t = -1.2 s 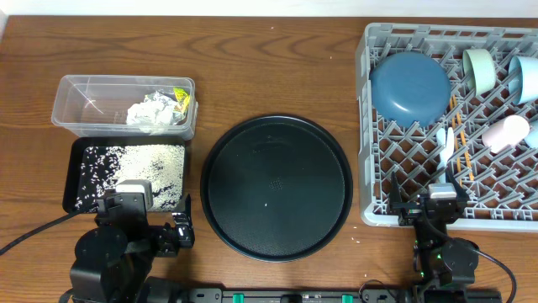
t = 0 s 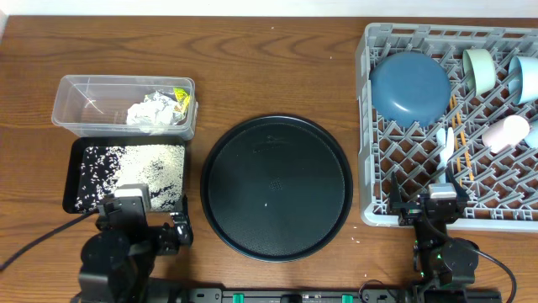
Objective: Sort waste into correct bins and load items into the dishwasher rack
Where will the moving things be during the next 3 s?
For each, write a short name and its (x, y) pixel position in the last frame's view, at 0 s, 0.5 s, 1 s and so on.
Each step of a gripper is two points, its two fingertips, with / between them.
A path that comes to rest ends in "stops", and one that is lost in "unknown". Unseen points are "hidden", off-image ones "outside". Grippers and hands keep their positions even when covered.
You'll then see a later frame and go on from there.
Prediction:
robot's left gripper: (136, 197)/(185, 195) (131, 172)/(176, 166) (128, 177)/(171, 167) (132, 177)/(175, 168) stops

